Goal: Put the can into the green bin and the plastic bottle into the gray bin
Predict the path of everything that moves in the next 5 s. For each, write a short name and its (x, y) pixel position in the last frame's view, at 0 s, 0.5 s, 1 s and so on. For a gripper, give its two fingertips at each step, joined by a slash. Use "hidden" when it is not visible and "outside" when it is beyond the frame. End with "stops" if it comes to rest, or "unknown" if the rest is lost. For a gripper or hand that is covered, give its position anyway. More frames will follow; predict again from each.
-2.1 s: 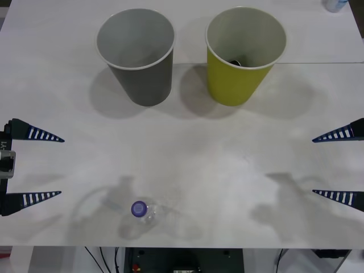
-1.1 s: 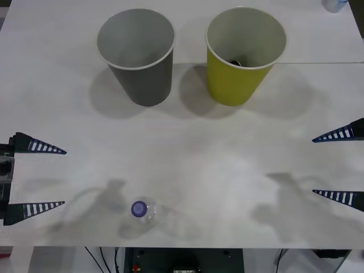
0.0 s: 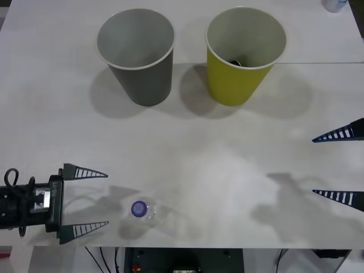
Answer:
clear plastic bottle with purple cap: (144, 211) (144, 211) (144, 211) (144, 210) (141, 202) (138, 193) (119, 169) (98, 144) (75, 122) (60, 100) (63, 75)
robot's left gripper: (106, 221)/(106, 178) (125, 226)/(123, 183) (144, 226)/(141, 184) (159, 226)/(155, 184) (163, 211)/(161, 195) (158, 197)/(157, 190) (132, 173)/(131, 167) (114, 150)/(112, 144) (93, 127)/(90, 122) (76, 106)/(72, 102) (80, 84)/(76, 79)

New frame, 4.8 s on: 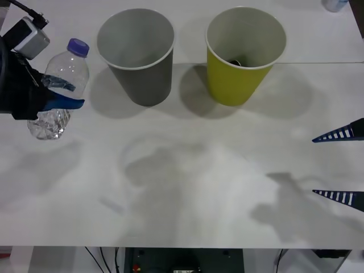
clear plastic bottle with purple cap: (60, 92) (68, 49) (88, 11) (117, 6) (126, 8) (135, 44) (147, 52) stops
robot's left gripper: (78, 99)/(74, 94) (86, 56)/(81, 52) (104, 11)/(99, 8) (131, 1)/outside (142, 4)/outside (142, 12)/outside (99, 44)/(76, 21) (76, 88)/(55, 57) (60, 129)/(45, 91) (54, 171)/(49, 128) (54, 179)/(50, 135)

